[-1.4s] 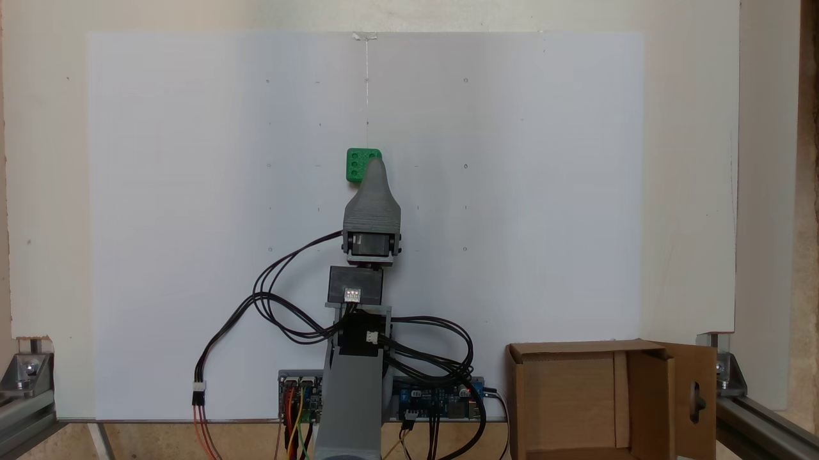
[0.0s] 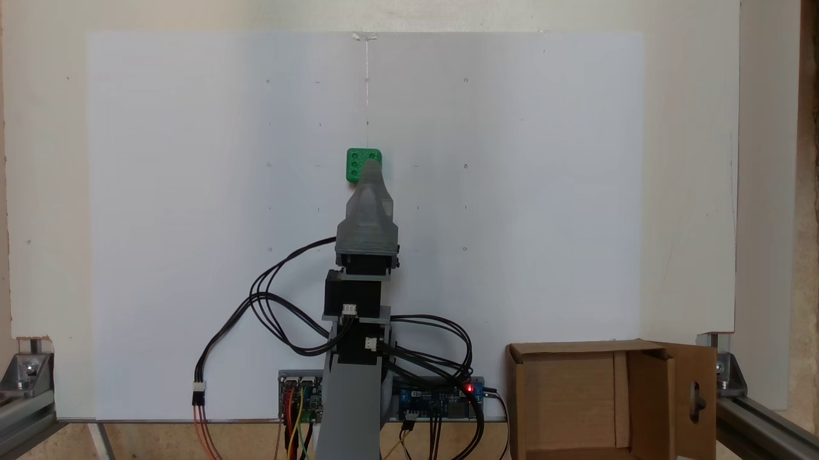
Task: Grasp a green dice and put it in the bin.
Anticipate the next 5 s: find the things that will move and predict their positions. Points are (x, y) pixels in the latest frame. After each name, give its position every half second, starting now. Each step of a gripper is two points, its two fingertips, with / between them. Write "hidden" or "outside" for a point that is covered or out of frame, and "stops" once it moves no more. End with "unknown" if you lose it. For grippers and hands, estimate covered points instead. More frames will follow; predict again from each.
gripper: (367, 201)/(367, 183) (368, 172)/(368, 163) (374, 101)/(372, 124) (371, 131)/(366, 180) (369, 139)/(364, 197) (357, 119)/(355, 179) (360, 113)/(357, 174) (376, 114)/(370, 170) (376, 123)/(370, 176) (367, 123)/(363, 176) (367, 129)/(363, 181)

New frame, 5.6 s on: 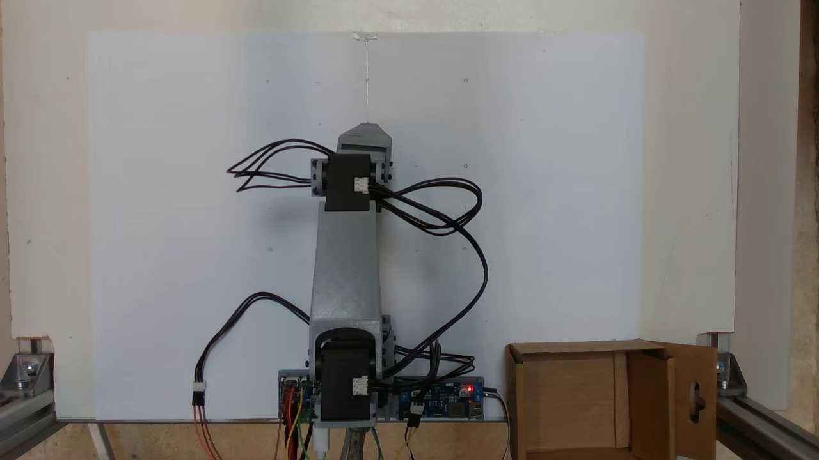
green dice: hidden hidden hidden hidden hidden hidden hidden hidden hidden (611, 380) (619, 402)
gripper: (367, 125)/(362, 175) (366, 123)/(362, 172) (367, 123)/(363, 172) (369, 126)/(364, 170) (367, 141)/(364, 170) (367, 139)/(365, 163) (363, 102)/(360, 131) (427, 117)/(417, 146) (620, 253)/(594, 267) (645, 416)/(615, 418) (633, 431)/(604, 432)

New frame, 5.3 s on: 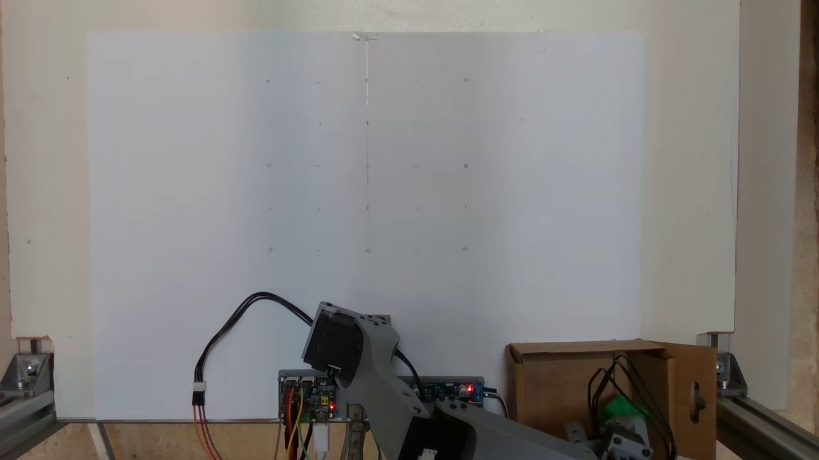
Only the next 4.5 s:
green dice: (623, 415) (600, 423) (577, 431) (554, 440) stops
gripper: (656, 433)/(611, 435) (714, 330)/(658, 341) (504, 83)/(475, 133) (362, 52)/(362, 102) (362, 105)/(362, 134) (357, 133)/(358, 148) (356, 163)/(357, 168) (358, 176)/(358, 176) stops

